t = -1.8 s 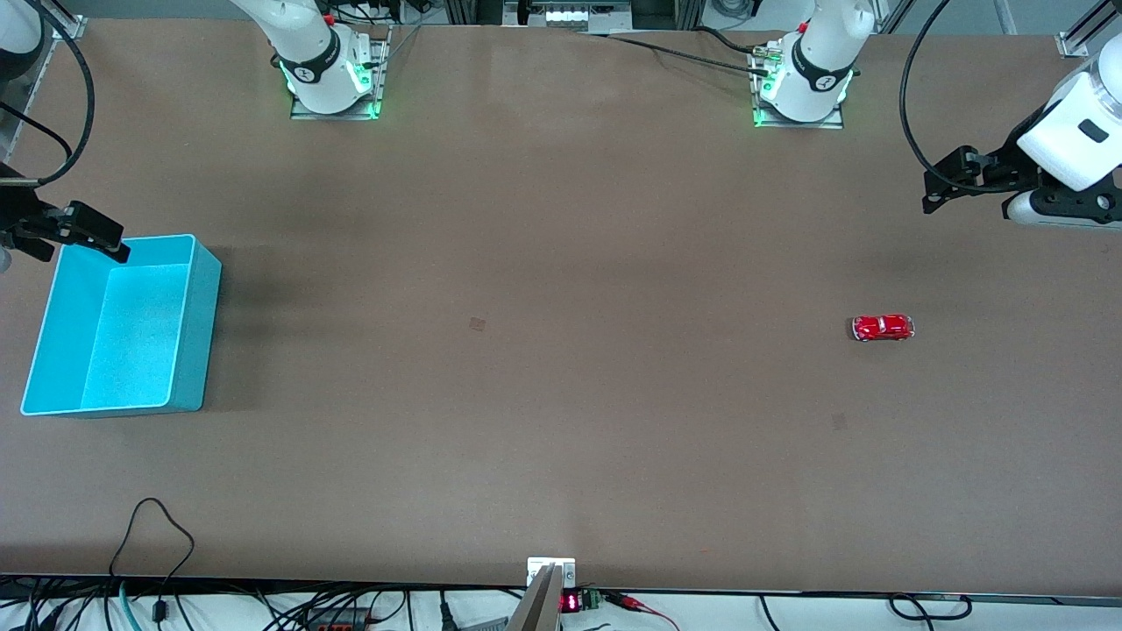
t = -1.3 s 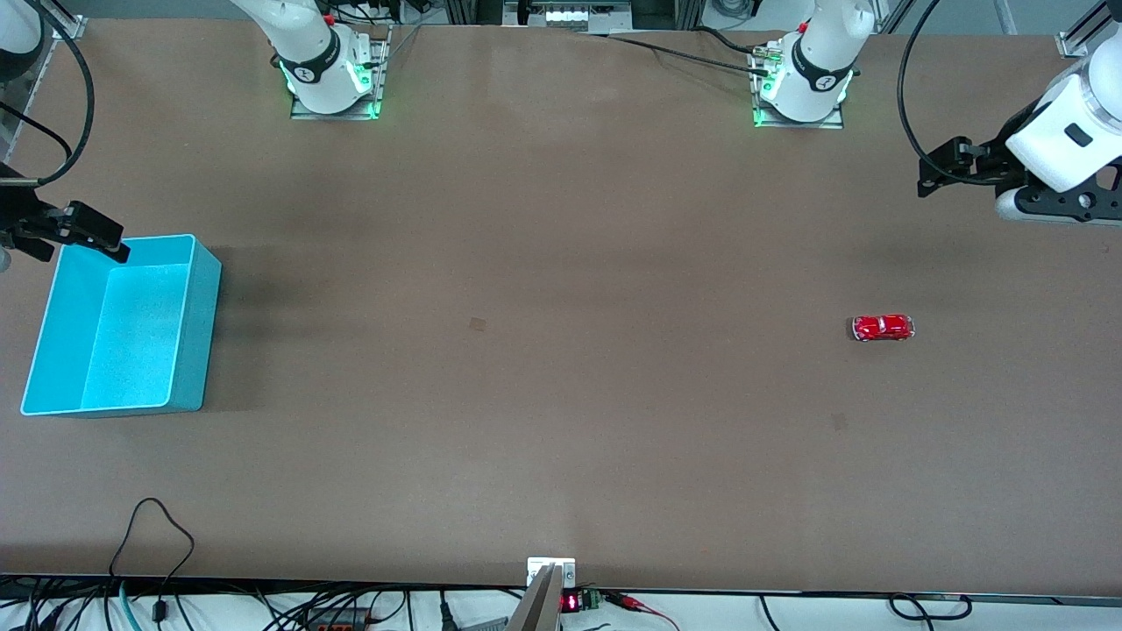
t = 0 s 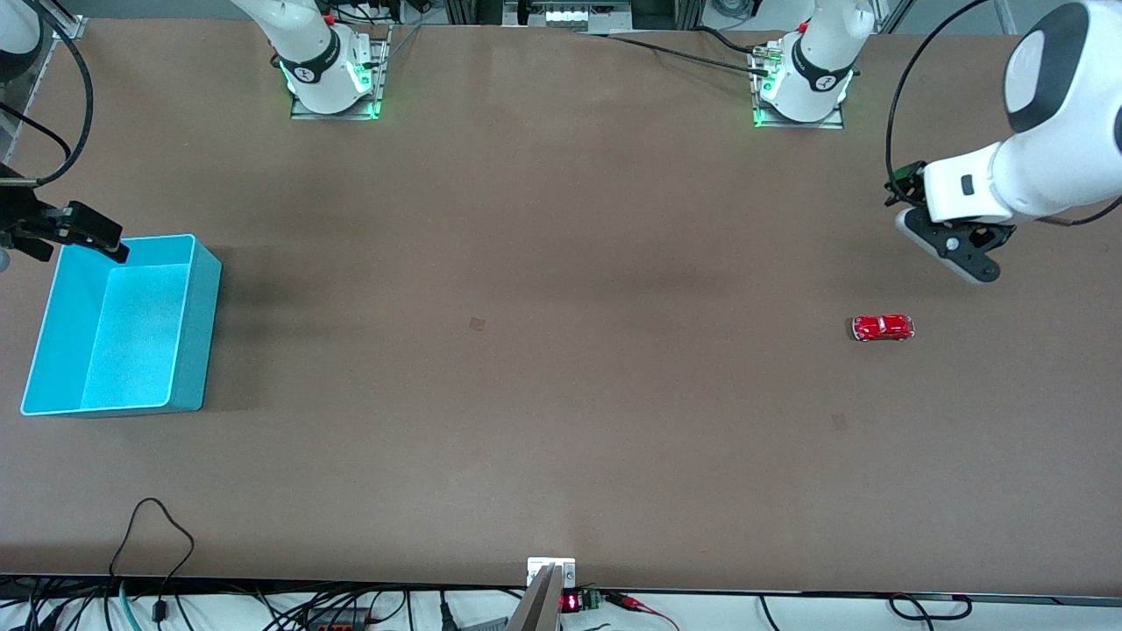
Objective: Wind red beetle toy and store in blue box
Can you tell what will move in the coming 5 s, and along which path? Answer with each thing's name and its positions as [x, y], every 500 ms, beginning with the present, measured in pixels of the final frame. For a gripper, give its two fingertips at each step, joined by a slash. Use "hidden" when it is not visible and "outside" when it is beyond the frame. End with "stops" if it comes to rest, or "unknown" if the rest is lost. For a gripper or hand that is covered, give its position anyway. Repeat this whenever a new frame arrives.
red beetle toy car: [882, 328] [882, 328] [882, 328] [882, 328] [882, 328] [882, 328] [882, 328] [882, 328] [884, 328] [913, 329] [932, 330]
robot's left gripper: [892, 200]/[942, 237] [898, 243]/[939, 286] [913, 286]/[938, 336] [909, 317]/[921, 365] [896, 307]/[906, 352] [894, 305]/[902, 348] [889, 311]/[894, 340] [889, 317]/[892, 336] [890, 317]/[893, 335] [912, 316]/[916, 335] [944, 318]/[947, 336]

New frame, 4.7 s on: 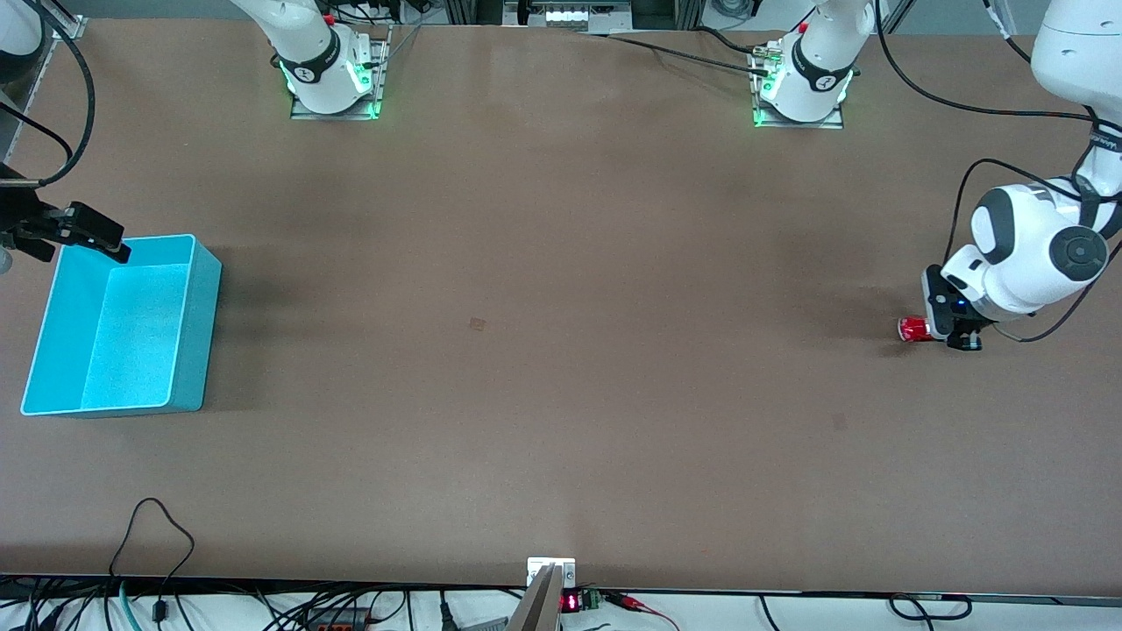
red beetle toy car: [927, 330] [936, 330] [936, 330] [914, 330] [771, 331] [614, 333] [505, 333] [449, 333] stops
robot's left gripper: [936, 317]/[939, 336] [944, 318]/[947, 336] [944, 318]/[948, 337] [941, 312]/[951, 352] [941, 299]/[954, 343] [941, 293]/[960, 338] [934, 279]/[959, 324] [947, 256]/[983, 302] [951, 193]/[1006, 234] [953, 188]/[1018, 217] [947, 199]/[1017, 200]
robot's right gripper: [54, 255]/[123, 257] [59, 246]/[127, 248] [60, 245]/[128, 249] [59, 240]/[127, 243] [58, 239]/[126, 242] [57, 241]/[125, 244] [59, 242]/[127, 245] [59, 242]/[127, 245] [69, 248]/[135, 251] [148, 271]/[212, 267] [288, 290]/[342, 277]

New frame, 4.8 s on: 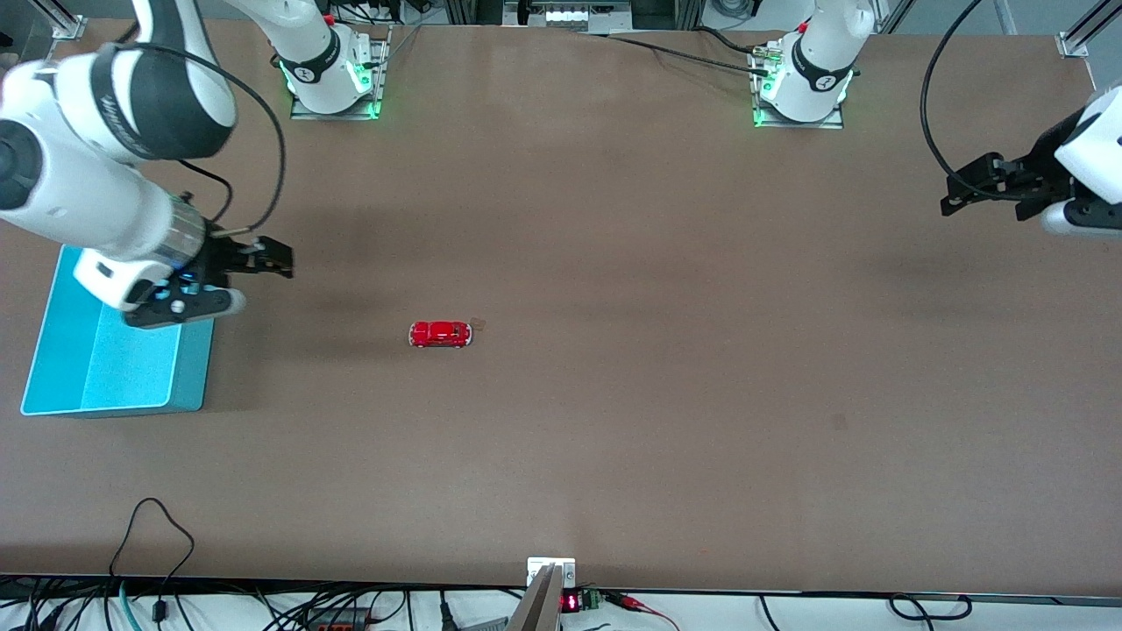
red beetle toy car: [440, 333] [440, 333] [440, 333] [440, 333] [440, 333] hidden hidden [379, 363] [283, 368] [173, 351] [124, 333]
robot's right gripper: [229, 283]/[288, 273] [368, 315]/[418, 295] [422, 336]/[454, 298] [415, 358]/[437, 315] [427, 365]/[445, 322] [438, 358]/[454, 315] [441, 348]/[451, 322] [404, 374]/[417, 351] [276, 385]/[300, 366] [157, 363]/[185, 353] [101, 334]/[128, 332]

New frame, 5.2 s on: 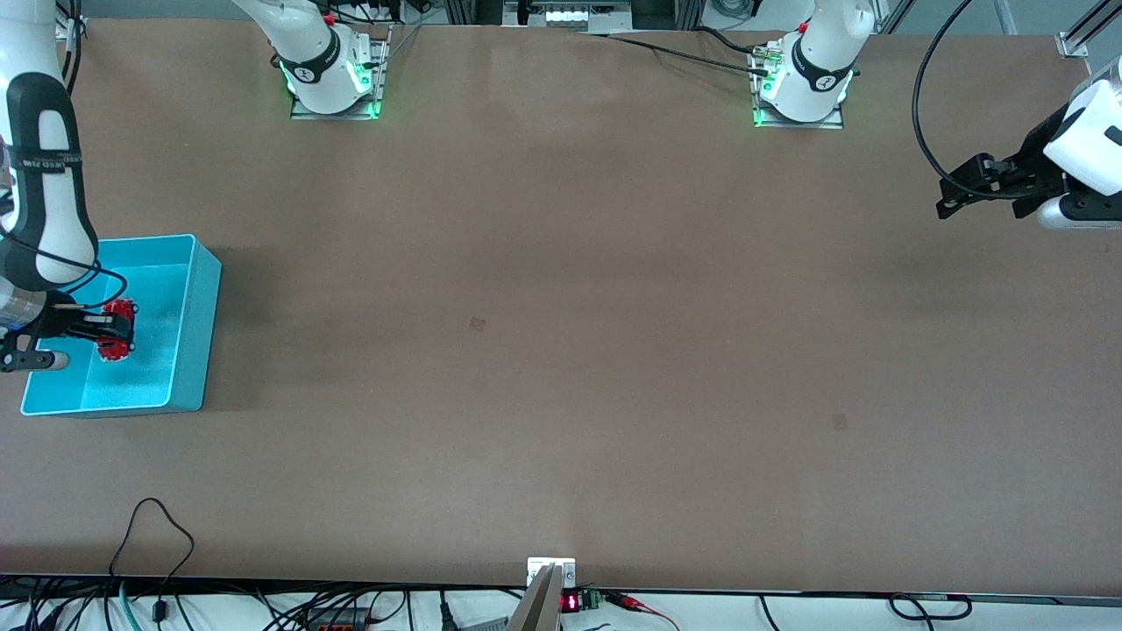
red beetle toy car: [116, 330] [147, 336] [158, 335] stops
robot's right gripper: [103, 337]/[130, 337] [134, 343]/[157, 344] [145, 339]/[168, 341] [130, 341]/[172, 346] [101, 336]/[147, 338] [69, 335]/[122, 330] [105, 287]/[158, 291] [49, 221]/[111, 232] [56, 238]/[120, 246] [57, 222]/[122, 228] [53, 218]/[118, 223]

